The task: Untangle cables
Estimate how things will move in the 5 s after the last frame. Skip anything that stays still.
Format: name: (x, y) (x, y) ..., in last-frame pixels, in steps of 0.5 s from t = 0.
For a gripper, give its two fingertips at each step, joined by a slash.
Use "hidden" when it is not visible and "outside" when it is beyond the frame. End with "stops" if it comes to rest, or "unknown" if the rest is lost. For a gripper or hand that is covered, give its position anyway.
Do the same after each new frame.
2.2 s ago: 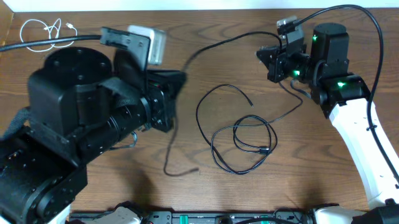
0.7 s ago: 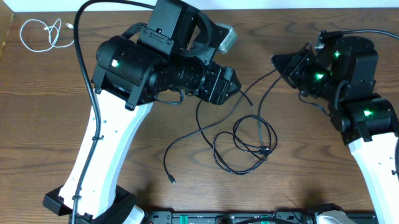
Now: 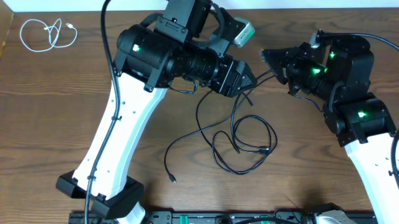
long black cable: (227, 131) (226, 131) (226, 131) (225, 130) (223, 125) (213, 108) (204, 92) (180, 71) (169, 62) stops
short black cable: (234, 129) (234, 129) (234, 129) (234, 129) (234, 129) (232, 126) (230, 124) (215, 103) (207, 92) stops
robot's left gripper: (237, 75)/(254, 84) (247, 82)/(260, 90) (251, 84)/(259, 89) (254, 86)/(256, 87) (248, 69)/(249, 69) (237, 49)/(238, 49) outside outside outside outside outside
robot's right gripper: (263, 54)/(263, 54) (257, 55)/(257, 55) (256, 57)/(256, 57) (255, 58)/(255, 58) (249, 51)/(260, 67) (276, 48)/(291, 63) (286, 68)/(308, 86) (285, 73)/(310, 88) (236, 97)/(263, 93) (190, 121)/(209, 105) (190, 134)/(199, 124)

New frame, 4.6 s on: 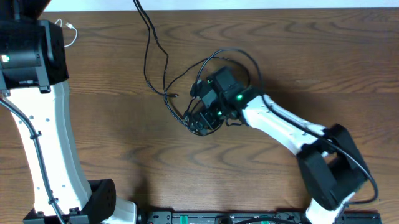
long black cable: (169, 62) (169, 62) (169, 62) (179, 60) (190, 58) (199, 60) (203, 74) (206, 86) (206, 86) (207, 80) (214, 58)
short black cable: (207, 95) (207, 95) (208, 94) (230, 90) (251, 87) (266, 87) (256, 100) (248, 111) (247, 110) (251, 100) (288, 62)
robot's right gripper: (189, 127)/(206, 111) (192, 136)/(200, 126) (197, 130)/(197, 129) (202, 114)/(202, 114) (261, 73)/(261, 73) (274, 74)/(299, 79) (250, 72)/(274, 77) (212, 90)/(227, 94) (206, 104)/(213, 106) (216, 97)/(216, 97) (296, 37)/(296, 37)

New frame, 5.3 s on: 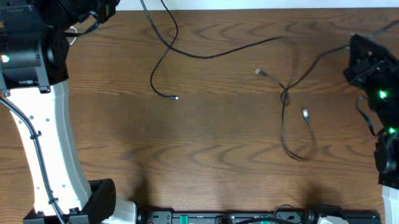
long black cable: (221, 65) (211, 80) (172, 90) (134, 99) (125, 105) (123, 109) (121, 111) (120, 109) (120, 108) stops
short black cable: (327, 62) (325, 91) (311, 97) (296, 103) (305, 117) (316, 126) (319, 127) stops
robot's left gripper: outside outside outside outside outside outside outside (7, 85)/(16, 65) (31, 119)/(43, 94) (50, 126)/(58, 104) (55, 108)/(56, 107)
robot's right gripper: (355, 39)/(355, 39) (350, 64)/(350, 64) (334, 90)/(334, 90) (336, 77)/(336, 77) (382, 98)/(382, 99) (378, 98)/(385, 111) (361, 90)/(373, 110) (358, 89)/(370, 109) (357, 89)/(369, 109) stops

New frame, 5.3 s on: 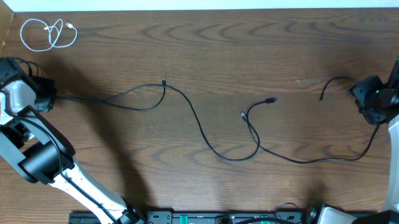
robot's left gripper: (52, 95)/(52, 94) (40, 112)/(48, 87) (23, 86)/(30, 56) (137, 89)/(159, 74) (159, 105)/(187, 99) (203, 123)/(229, 134) (241, 137)/(259, 162) (241, 145)/(253, 164) (242, 146)/(252, 162) (241, 147)/(250, 163) (247, 150)/(253, 159)
robot's right gripper: (353, 90)/(364, 107) (352, 90)/(363, 107) (344, 88)/(359, 106) (306, 86)/(328, 102) (259, 101)/(281, 106) (284, 92)/(308, 105) (297, 92)/(319, 108) stops

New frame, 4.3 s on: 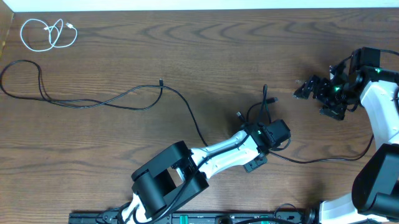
long black cable: (118, 106) (119, 105) (119, 104) (118, 102) (109, 94) (100, 86) (94, 82) (88, 81) (83, 81) (80, 81) (81, 85)
robot's left gripper: (241, 147)/(250, 163) (244, 147)/(252, 162) (251, 154)/(251, 155) (259, 144)/(259, 145) (252, 106)/(253, 107) (196, 72)/(197, 72) (147, 64)/(148, 63) (91, 68)/(91, 67) (61, 71)/(62, 70) (49, 74)/(56, 68) (47, 81)/(61, 69)

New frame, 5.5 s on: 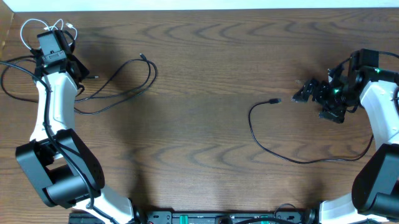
robot's left gripper: (61, 84)/(74, 73) (52, 116)/(65, 103) (66, 117)/(76, 106) (72, 111)/(73, 110) (64, 98)/(65, 97) (54, 100)/(68, 88) (102, 70)/(115, 53) (194, 105)/(215, 101) (239, 120)/(260, 120) (245, 119)/(253, 118) (251, 123)/(254, 123)
robot's right gripper: (295, 97)/(318, 113) (292, 97)/(315, 112) (292, 97)/(315, 113) (292, 98)/(315, 113) (292, 98)/(315, 114) (291, 98)/(314, 114) (273, 95)/(297, 106) (295, 94)/(318, 110) (315, 102)/(336, 123) stops

